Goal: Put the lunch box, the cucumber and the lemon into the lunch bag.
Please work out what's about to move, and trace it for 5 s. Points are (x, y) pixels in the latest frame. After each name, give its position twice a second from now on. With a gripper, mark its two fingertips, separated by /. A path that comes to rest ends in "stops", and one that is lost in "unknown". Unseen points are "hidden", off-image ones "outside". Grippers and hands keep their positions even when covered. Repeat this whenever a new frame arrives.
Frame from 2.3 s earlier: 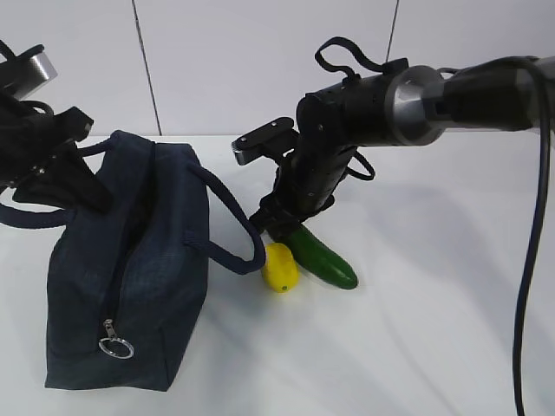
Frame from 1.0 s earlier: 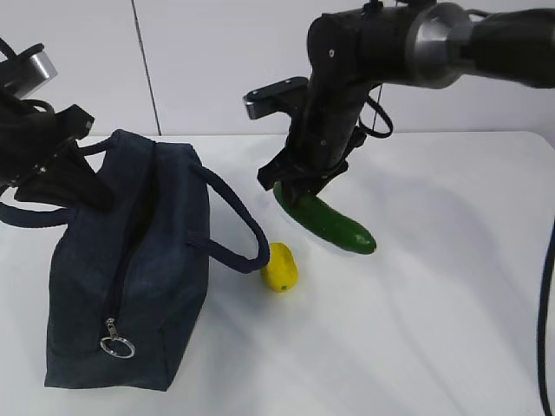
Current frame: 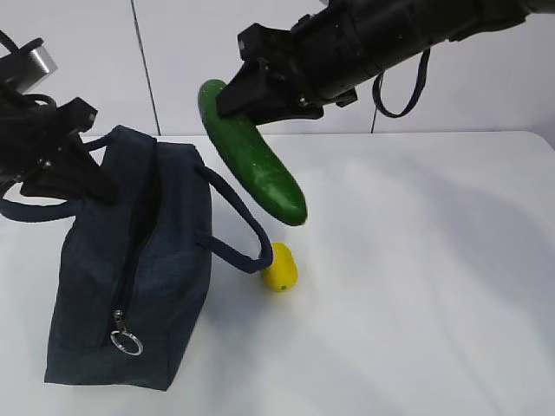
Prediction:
green cucumber: (251, 154) (182, 154) (170, 192) (178, 214) (183, 228) hidden hidden hidden hidden hidden hidden
navy lunch bag: (131, 260) (133, 259) (137, 257) (140, 258) (142, 258) (139, 258) (130, 259) (121, 262) stops
pale green lunch box: hidden hidden hidden hidden hidden (169, 244) (150, 237) (131, 237) (121, 237) stops
robot's left gripper: (141, 200)/(141, 200) (145, 195)/(145, 195) (150, 188)/(150, 188) (154, 184)/(154, 184) (155, 183)/(155, 183) (153, 187)/(153, 187) (142, 197)/(142, 197) (113, 198)/(113, 198) (105, 203)/(105, 203) stops
robot's right gripper: (241, 109)/(263, 116) (182, 98)/(203, 116) (170, 138)/(191, 154) (166, 180)/(187, 190) (154, 182)/(180, 191) (158, 178)/(193, 178) (241, 158)/(274, 152) (299, 192)/(333, 181) (293, 235)/(329, 225) (278, 256)/(314, 249) (267, 256)/(302, 251)

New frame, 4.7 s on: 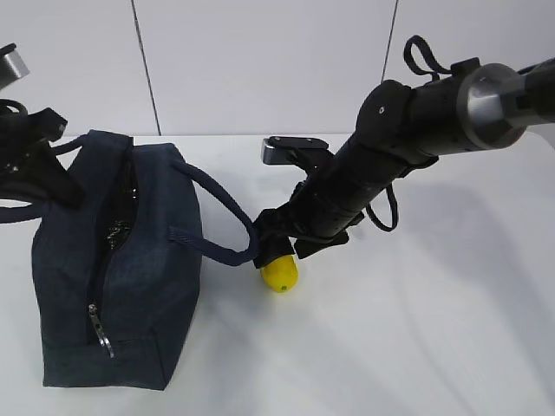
yellow lemon: (278, 267) (278, 267) (276, 268) (279, 258) (294, 194) (231, 137) (183, 174) (154, 198) (149, 206) (142, 210) (134, 208)
navy lunch bag: (117, 262) (117, 262) (117, 262) (117, 262) (117, 262) (119, 261) (127, 259) (131, 257) (132, 256) (130, 256) (127, 257)
pale green lunch box: (121, 237) (121, 237) (121, 237) (121, 237) (121, 237) (124, 238) (139, 239) (147, 240) hidden hidden hidden
robot's left gripper: (105, 203)/(105, 202) (105, 202)/(105, 202) (105, 202)/(105, 202) (105, 202)/(106, 202) (107, 202)/(107, 202) (111, 202)/(111, 202) (126, 196)/(126, 196) (134, 189)/(134, 189) (135, 188)/(135, 188) (130, 192)/(130, 192) (125, 192)/(125, 192)
robot's right gripper: (271, 259)/(307, 253) (267, 255)/(303, 249) (267, 261)/(301, 257) (274, 260)/(294, 256) (304, 183)/(324, 181) (229, 106)/(249, 115) (152, 137)/(176, 138) (162, 190)/(183, 189) (150, 198)/(180, 193) (168, 179)/(195, 168) (211, 144)/(245, 151)

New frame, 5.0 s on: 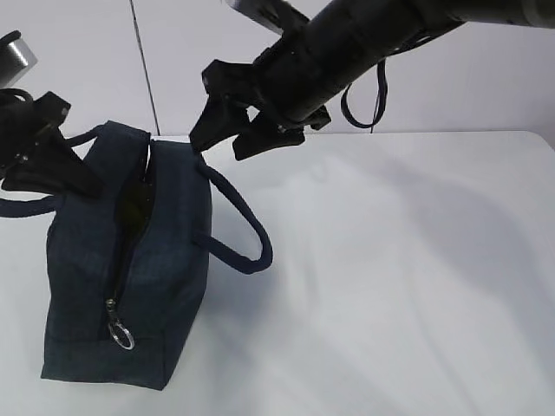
yellow lemon: (134, 208) (134, 210) (133, 211) (131, 213) (131, 212) (177, 201) (222, 199) (250, 203) (244, 202) (243, 206) (242, 210)
navy lunch bag: (127, 257) (127, 257) (127, 257) (127, 257) (134, 255) (183, 240) (231, 239) (262, 246) (258, 248) stops
pale green lunch box: hidden hidden hidden (144, 232) (154, 230) (201, 218) (247, 221) (273, 232) (266, 233) (262, 234) (261, 234)
robot's left gripper: (125, 192)/(125, 192) (123, 191)/(123, 191) (123, 190)/(123, 190) (123, 190)/(123, 190) (123, 191)/(123, 191) (169, 192)/(169, 192) (219, 180)/(219, 180) (238, 213)/(238, 213) (232, 212)/(232, 212) (234, 213)/(234, 213) (232, 207)/(232, 207)
robot's right gripper: (211, 144)/(245, 151) (206, 150)/(241, 167) (184, 192)/(219, 207) (191, 201)/(208, 207) (202, 204)/(203, 204) (251, 180)/(252, 180) (298, 183)/(299, 183) (334, 193)/(335, 193) (321, 202)/(322, 202) (312, 196)/(313, 196) (306, 190)/(319, 188)

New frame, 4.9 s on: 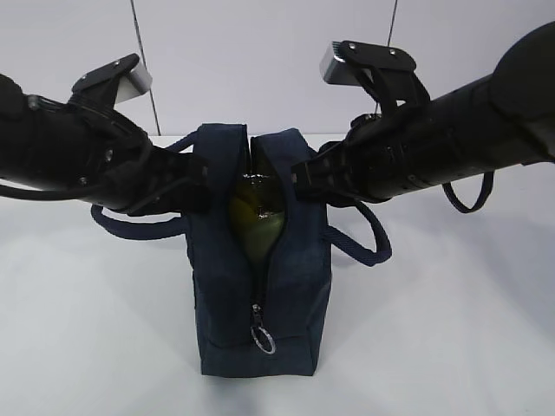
robot's left gripper: (232, 208)/(232, 208) (221, 201)/(239, 198) (229, 183)/(254, 177) (240, 167)/(265, 165) (211, 202)/(237, 201) (224, 249)/(252, 251) (242, 262)/(271, 264) (224, 280)/(253, 282) (238, 275)/(240, 275) stops
robot's right gripper: (308, 190)/(317, 189) (300, 189)/(323, 185) (299, 185)/(322, 181) (298, 186)/(322, 181) (298, 187)/(322, 182) (298, 187)/(321, 182) (298, 187)/(321, 182) (298, 187)/(321, 182) (298, 188)/(321, 183) (296, 224)/(317, 214) (319, 267)/(339, 252)

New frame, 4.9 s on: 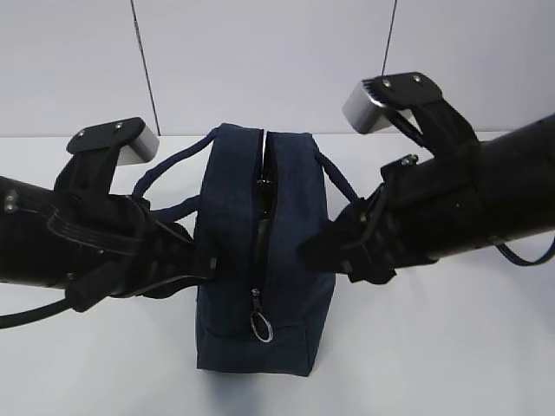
robot's right gripper: (310, 248)/(331, 234) (311, 315)/(329, 297) (286, 381)/(298, 352) (274, 357)/(285, 329) (264, 352)/(275, 326) (258, 347)/(269, 321) (246, 320)/(258, 296) (246, 329)/(256, 309) (246, 332)/(254, 313) (250, 329)/(257, 314) (255, 320)/(255, 320)

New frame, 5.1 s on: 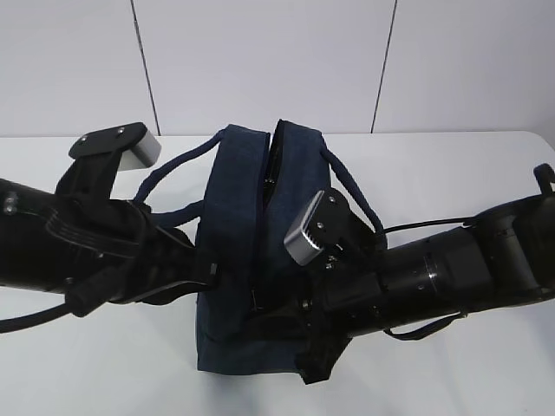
robot's right gripper: (256, 320)/(256, 320) (261, 324)/(261, 324) (267, 327)/(267, 327) (273, 325)/(273, 325) (276, 309)/(276, 309) (275, 300)/(275, 300) (272, 282)/(272, 282) (263, 243)/(263, 243) (262, 201)/(262, 201) (269, 174)/(269, 174) (268, 150)/(268, 150)

